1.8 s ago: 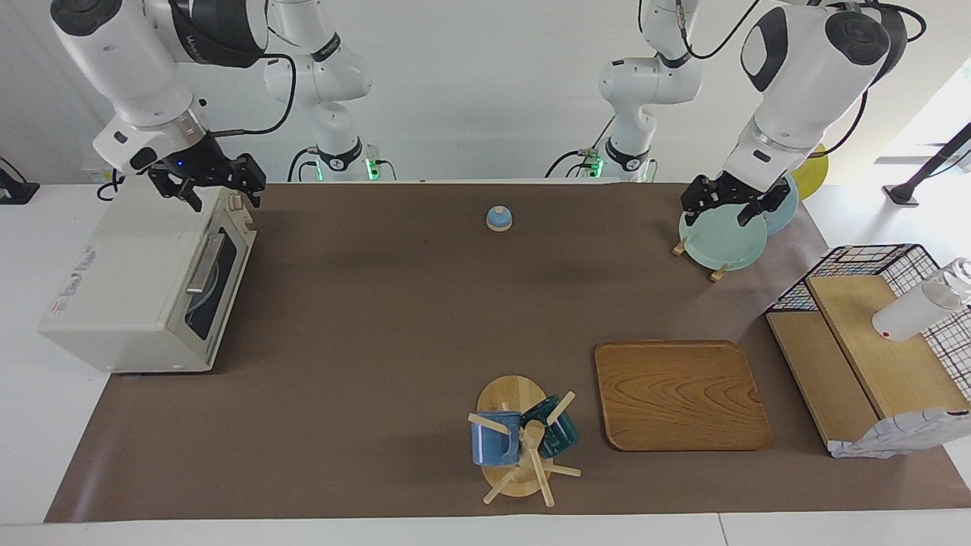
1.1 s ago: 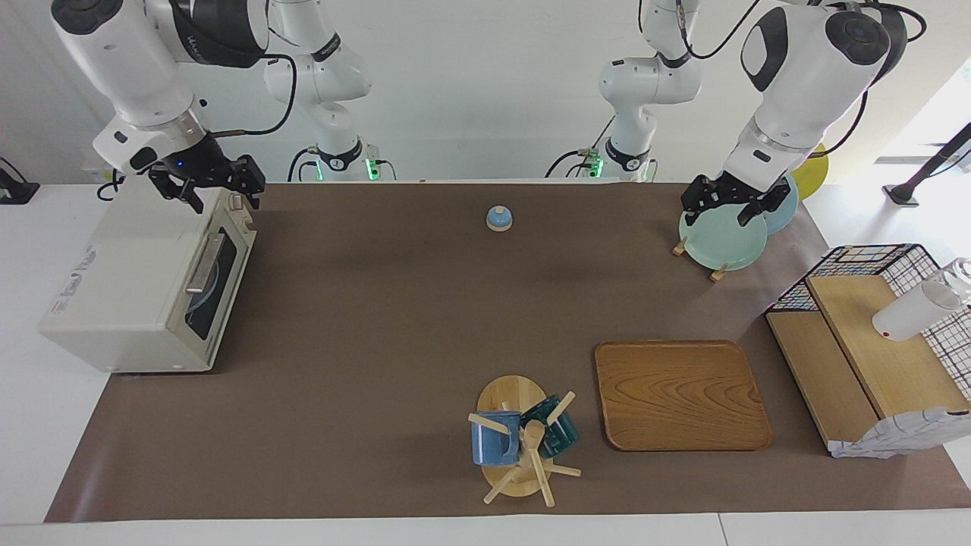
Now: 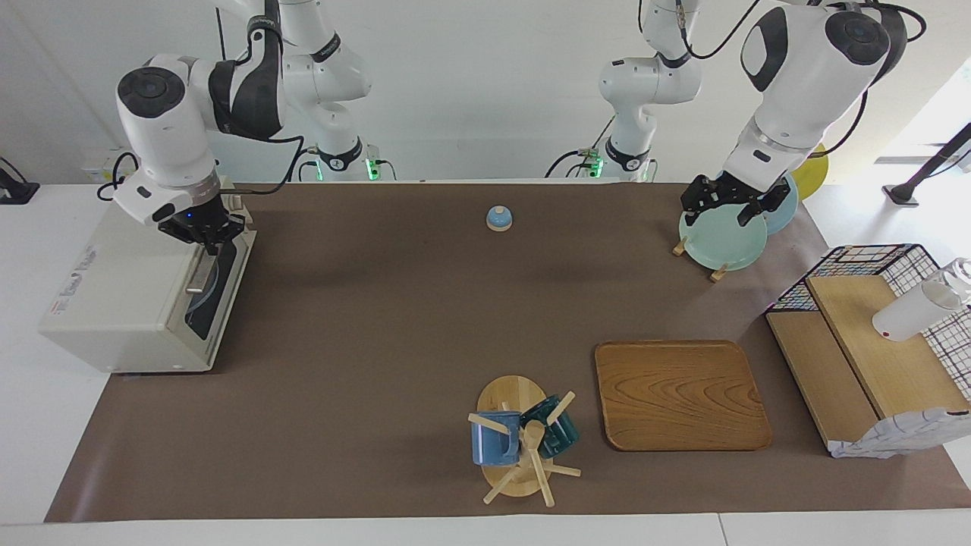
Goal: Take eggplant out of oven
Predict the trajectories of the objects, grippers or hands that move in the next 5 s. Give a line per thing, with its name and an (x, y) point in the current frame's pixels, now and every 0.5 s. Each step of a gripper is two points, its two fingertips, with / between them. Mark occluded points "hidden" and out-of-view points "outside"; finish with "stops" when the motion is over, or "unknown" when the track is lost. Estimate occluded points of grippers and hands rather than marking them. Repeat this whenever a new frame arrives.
toaster oven door: (218, 282) (218, 282) (218, 282) (228, 282) (246, 288) (260, 300) (265, 306) stops
light blue plate: (194, 285) (194, 285) (194, 285) (194, 285) (200, 284) (210, 283) (215, 285) (218, 285) (220, 285) stops
robot's right gripper: (212, 251)/(213, 251) (208, 254)/(209, 254) (206, 256)/(206, 256) (226, 260)/(226, 260) (277, 287)/(277, 287) (302, 307)/(302, 307) (306, 311)/(307, 311) (316, 307)/(317, 307) (267, 283)/(283, 283) (261, 281)/(276, 282) (263, 280)/(266, 280)

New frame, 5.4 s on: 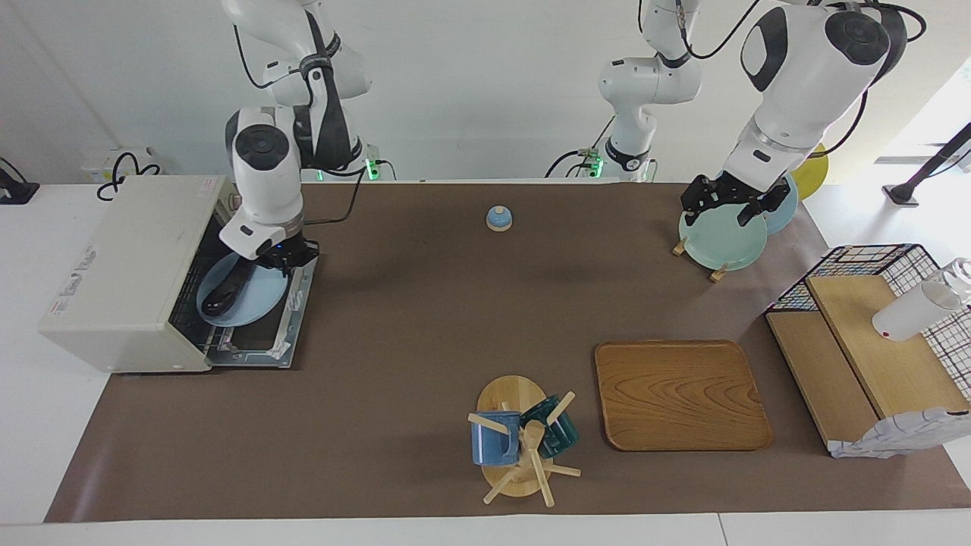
toaster oven door: (265, 306) (265, 306) (265, 306) (265, 306) (265, 306) (265, 306) (265, 306) (265, 306) (264, 305) (244, 288) (227, 282)
light blue plate: (241, 288) (346, 291) (464, 291) (490, 296) stops
dark purple eggplant: (229, 285) (324, 284) (443, 285) (473, 288) stops
robot's left gripper: (692, 222)/(741, 222) (692, 222)/(741, 222) (692, 222)/(741, 222) (692, 222)/(741, 222) (692, 222)/(741, 222) (688, 222)/(737, 222) (614, 223)/(663, 225) (501, 258)/(545, 262) (468, 281)/(508, 286) (468, 291)/(505, 295) (466, 291)/(501, 295)
robot's right gripper: (284, 275)/(285, 275) (403, 276)/(404, 276) (509, 284)/(510, 284) (531, 292)/(533, 292) (507, 285)/(527, 286) (395, 291)/(396, 291) (320, 311)/(320, 311) (319, 308)/(319, 308) (308, 307)/(308, 307) (276, 280)/(276, 280) (223, 255)/(223, 255)

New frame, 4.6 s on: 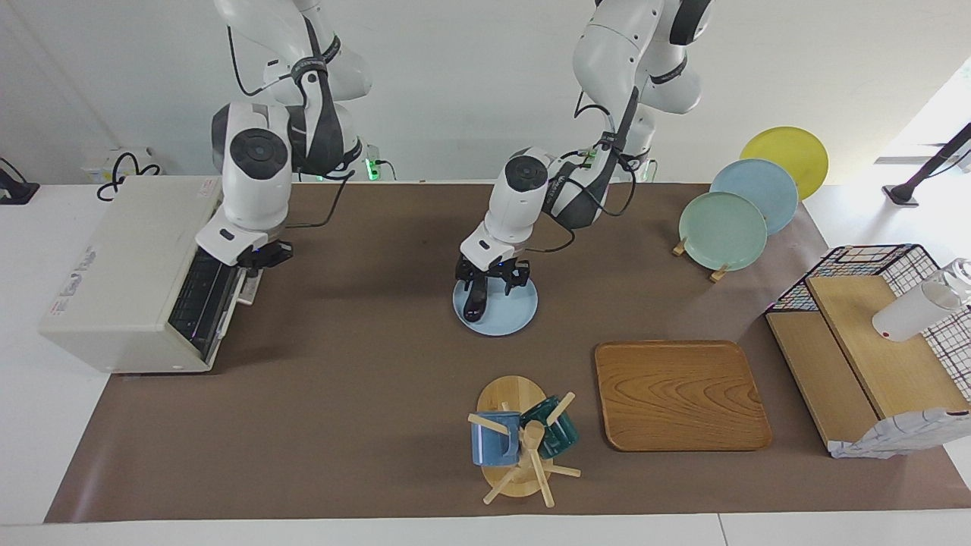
dark purple eggplant: (476, 290) (476, 290) (476, 290) (478, 290) (484, 293) (511, 301) (602, 317) (675, 360) (691, 386) (685, 395) (683, 396)
robot's left gripper: (467, 291)/(504, 295) (466, 292)/(500, 295) (465, 291)/(495, 295) (467, 293)/(492, 295) (474, 296)/(489, 297) (497, 303)/(512, 303) (608, 317)/(625, 316) (690, 354)/(706, 353) (682, 389)/(698, 388) (678, 390)/(714, 387) (707, 298)/(754, 294)
robot's right gripper: (254, 273)/(254, 273) (220, 246)/(220, 246) (241, 245)/(242, 245) (256, 268)/(256, 268) (241, 265)/(242, 265) (224, 259)/(224, 259) (235, 242)/(253, 240) (230, 227)/(282, 224) (225, 226)/(278, 223) (214, 225)/(267, 224) (202, 214)/(255, 213)

